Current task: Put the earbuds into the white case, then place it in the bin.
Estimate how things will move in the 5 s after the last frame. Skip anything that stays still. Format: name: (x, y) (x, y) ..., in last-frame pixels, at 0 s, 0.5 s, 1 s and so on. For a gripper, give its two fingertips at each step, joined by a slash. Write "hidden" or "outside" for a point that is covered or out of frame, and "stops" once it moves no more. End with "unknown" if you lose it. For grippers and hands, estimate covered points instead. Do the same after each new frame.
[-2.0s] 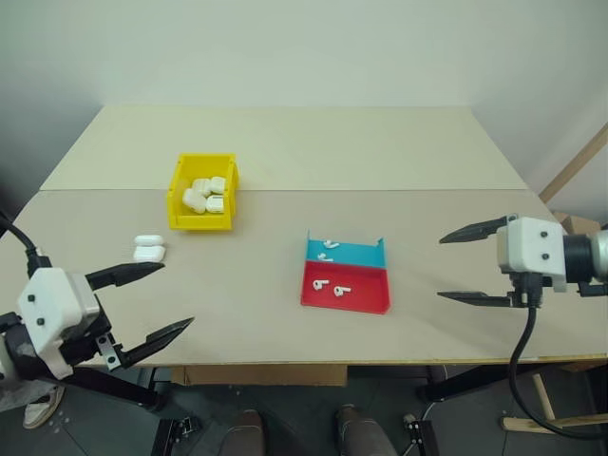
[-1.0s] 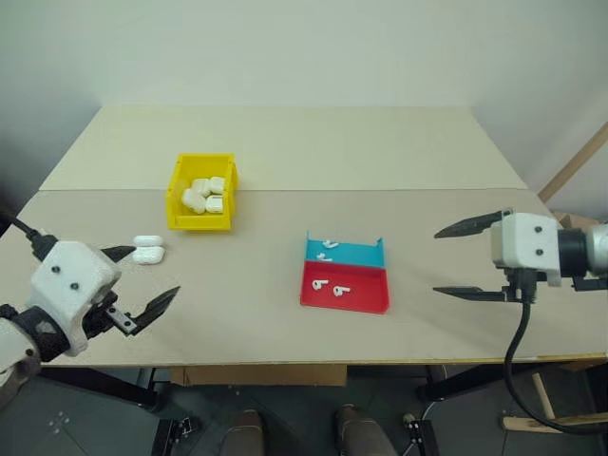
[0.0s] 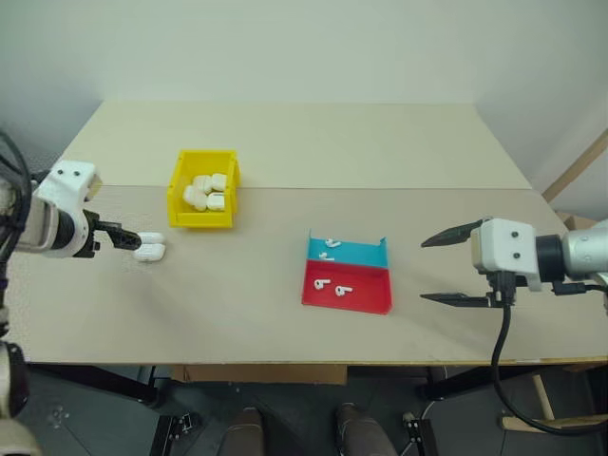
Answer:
white earbud charging case: (149, 249) (149, 249) (149, 249) (149, 249) (149, 249) (151, 247) (135, 241) (207, 241) (257, 247) (257, 270) (248, 286)
left gripper: (98, 219)/(141, 243) (116, 225)/(155, 247) (130, 225)/(170, 243) (131, 242)/(166, 251) (133, 246)/(168, 252) (136, 248)/(167, 251) (121, 241)/(153, 252) (200, 237)/(229, 257) (248, 238)/(277, 267) (249, 256)/(276, 288) (244, 271)/(267, 306)
right gripper: (421, 245)/(420, 295) (422, 246)/(420, 295) (423, 253)/(420, 301) (427, 247)/(422, 295) (431, 249)/(426, 297) (435, 250)/(428, 297) (441, 247)/(433, 295) (435, 239)/(430, 290) (406, 247)/(406, 298) (351, 270)/(351, 313) (342, 279)/(344, 304)

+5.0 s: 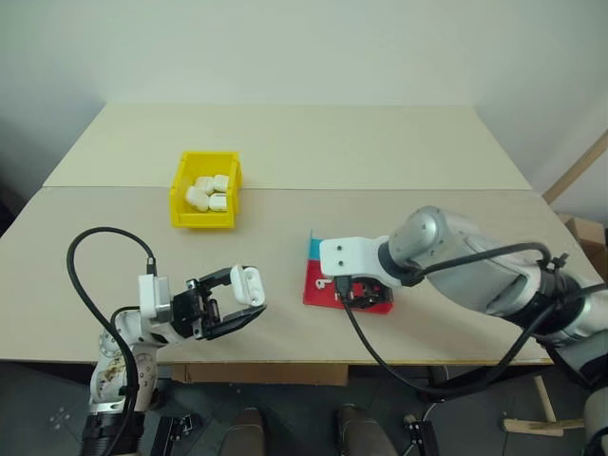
white earbud charging case: (248, 286) (247, 289) (247, 291) (247, 292) (246, 292) (247, 292) (248, 292) (248, 288) (265, 265) (294, 257) (301, 256)
white earbud: hidden hidden hidden hidden hidden hidden hidden hidden (345, 213) (342, 204) (326, 227)
left gripper: (244, 271)/(267, 306) (244, 273)/(267, 308) (243, 275)/(267, 311) (243, 276)/(266, 312) (242, 276)/(266, 312) (242, 276)/(265, 312) (243, 276)/(266, 312) (245, 273)/(268, 308) (262, 249)/(285, 287) (291, 238)/(314, 284) (300, 234)/(322, 286)
right gripper: (342, 279)/(344, 304) (340, 278)/(342, 301) (338, 277)/(340, 297) (338, 279)/(340, 296) (339, 282)/(341, 296) (339, 284)/(341, 295) (341, 285)/(342, 295) (342, 274)/(341, 284) (344, 217)/(336, 231) (338, 194)/(331, 214) (321, 215)/(317, 238)

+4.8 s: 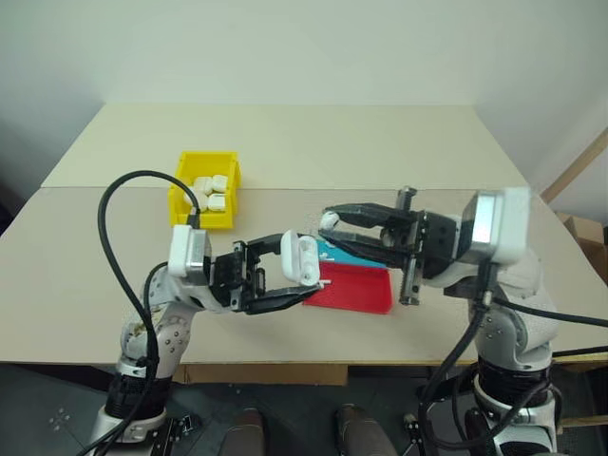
white earbud charging case: (300, 258) (302, 253) (303, 245) (303, 253) (303, 261) (303, 260) (303, 259) (303, 258) (303, 259) (297, 253) (248, 295)
white earbud: (329, 221) (323, 236) (317, 233) (312, 229) (312, 231) (314, 232) (313, 236) (309, 241) (310, 248) (304, 242) (253, 285)
left gripper: (298, 237)/(321, 288) (302, 230)/(323, 284) (302, 223)/(323, 279) (302, 230)/(322, 286) (301, 237)/(323, 295) (302, 237)/(323, 294) (302, 236)/(323, 292) (301, 236)/(323, 292) (301, 237)/(322, 293) (297, 232)/(316, 284) (249, 276)/(262, 318)
right gripper: (323, 210)/(318, 232) (318, 223)/(315, 247) (312, 220)/(310, 244) (307, 217)/(305, 240) (307, 219)/(305, 242) (309, 220)/(307, 244) (307, 223)/(306, 247) (304, 229)/(302, 252) (304, 220)/(303, 259) (317, 217)/(315, 258) (335, 210)/(334, 235)

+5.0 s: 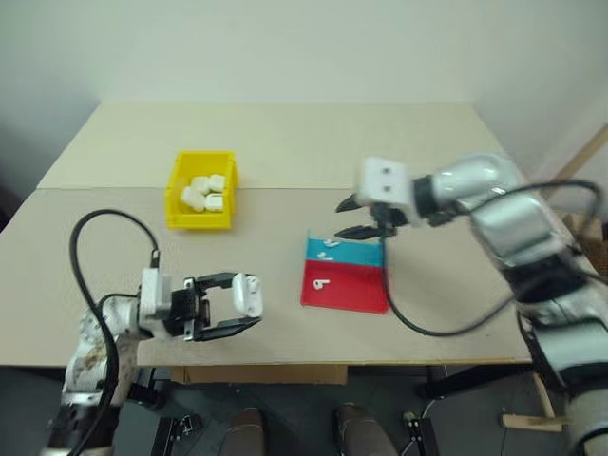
white earbud charging case: (248, 295) (251, 299) (254, 303) (256, 306) (258, 306) (260, 306) (269, 294) (291, 264) (307, 251) stops
white earbud: (253, 285) (255, 289) (258, 293) (260, 295) (262, 295) (263, 295) (273, 283) (296, 253) (312, 241) stops
white earbud: (332, 244) hidden hidden hidden hidden hidden hidden (379, 169) (352, 200) (325, 235) (316, 249)
left gripper: (249, 276)/(262, 318) (251, 280)/(266, 322) (253, 284)/(270, 326) (255, 286)/(272, 328) (257, 286)/(273, 328) (259, 285)/(275, 328) (269, 273)/(285, 316) (292, 243)/(309, 288) (307, 230)/(326, 276) stops
right gripper: (335, 210)/(334, 235) (331, 219)/(331, 240) (326, 227)/(327, 246) (323, 233)/(324, 249) (323, 235)/(324, 248) (323, 237)/(324, 247) (335, 220)/(334, 232) (365, 178)/(359, 194) (350, 192)/(344, 209) (325, 227)/(320, 242) (315, 242)/(311, 256)

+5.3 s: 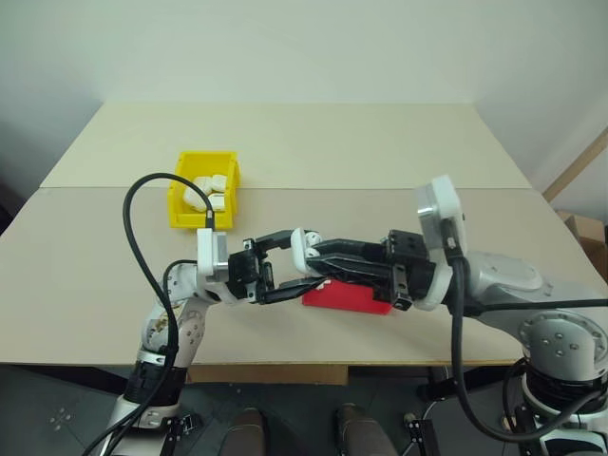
white earbud charging case: (309, 254) (310, 255) (309, 254) (311, 250) (319, 245) (323, 246) (323, 247) (322, 246) (279, 206) (197, 142) (201, 187)
white earbud: (313, 240) (314, 242) (313, 242) (316, 240) (323, 235) (328, 238) hidden hidden hidden hidden hidden
white earbud: (312, 254) (313, 257) (316, 259) (320, 257) (326, 251) (330, 253) hidden hidden hidden hidden hidden
left gripper: (309, 232)/(328, 278) (310, 233)/(329, 279) (309, 233)/(328, 279) (310, 230)/(329, 275) (316, 226)/(334, 265) (319, 228)/(338, 264) (319, 229)/(337, 266) (318, 228)/(336, 265) (273, 194)/(295, 219) (184, 141)/(214, 143) (186, 177)/(221, 181)
right gripper: (311, 247)/(306, 261) (313, 250)/(308, 264) (313, 246)/(304, 276) (322, 238)/(314, 266) (322, 210)/(322, 214) (291, 229)/(291, 234) (297, 238)/(297, 242) (305, 220)/(305, 224) (326, 191)/(326, 194) (361, 202)/(361, 205) (367, 222)/(367, 225)

